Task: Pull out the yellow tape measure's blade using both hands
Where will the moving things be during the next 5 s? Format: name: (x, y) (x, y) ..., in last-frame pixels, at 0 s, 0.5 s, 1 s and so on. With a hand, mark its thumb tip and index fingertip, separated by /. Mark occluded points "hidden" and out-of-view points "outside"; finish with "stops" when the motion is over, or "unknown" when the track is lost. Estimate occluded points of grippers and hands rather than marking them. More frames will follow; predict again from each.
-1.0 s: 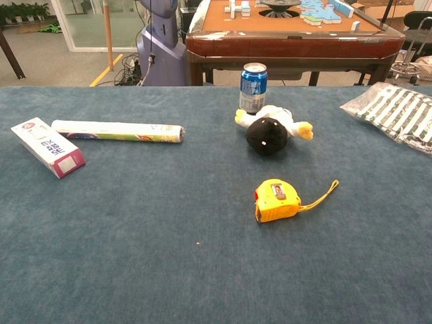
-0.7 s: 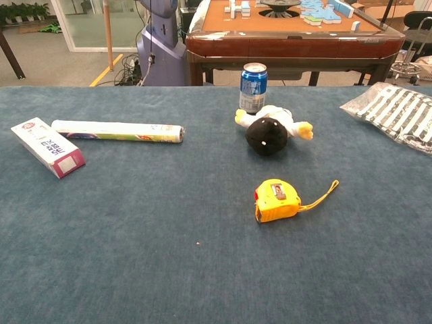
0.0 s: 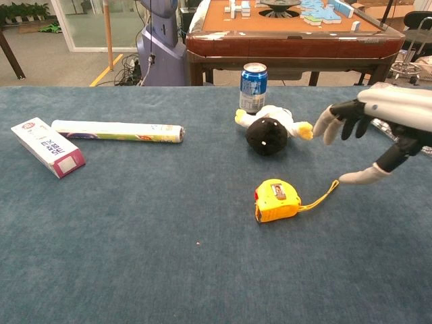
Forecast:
yellow tape measure: (277, 200) (277, 200) (277, 200) (273, 198) (258, 167) (217, 134) (167, 117) (137, 111) (125, 105) (115, 105) (110, 104)
left hand: outside outside outside outside outside (0, 122)/(5, 52) (20, 114)/(26, 46) (50, 111)/(55, 45) (67, 114)/(70, 49) (74, 116)/(76, 53) (77, 116)/(78, 54)
right hand: (340, 179)/(315, 134) (293, 207)/(269, 162) (286, 219)/(264, 176) (277, 215)/(258, 180) (261, 185)/(246, 149) (219, 153)/(209, 115) (168, 137)/(163, 97) (139, 132)/(138, 90) (127, 126)/(129, 85) (116, 126)/(120, 85) (111, 124)/(116, 83)

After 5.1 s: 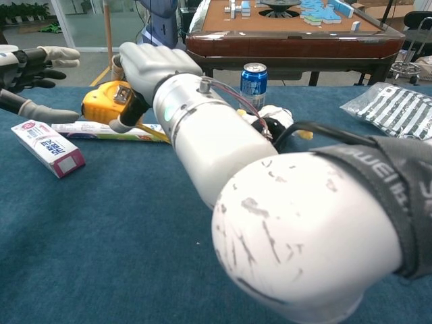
yellow tape measure: (109, 103) (104, 105) (98, 109) (98, 105) (103, 103) (116, 101) (122, 97) (124, 99) (128, 99) (152, 99) (200, 101)
left hand: (78, 116)/(79, 54) (82, 115)/(84, 53) (81, 115)/(82, 54) (77, 113)/(77, 54) (73, 112)/(73, 60) (64, 106)/(71, 85) (55, 101)/(64, 97) (49, 97)/(61, 99) (44, 92)/(56, 98) (35, 93)/(48, 100) (26, 103)/(37, 107)
right hand: (110, 124)/(115, 82) (104, 125)/(110, 84) (98, 129)/(105, 88) (99, 124)/(105, 84) (104, 122)/(110, 81) (116, 119)/(121, 79) (121, 115)/(127, 75) (123, 116)/(129, 77) (128, 116)/(132, 77) (151, 116)/(153, 78) (201, 117)/(196, 80)

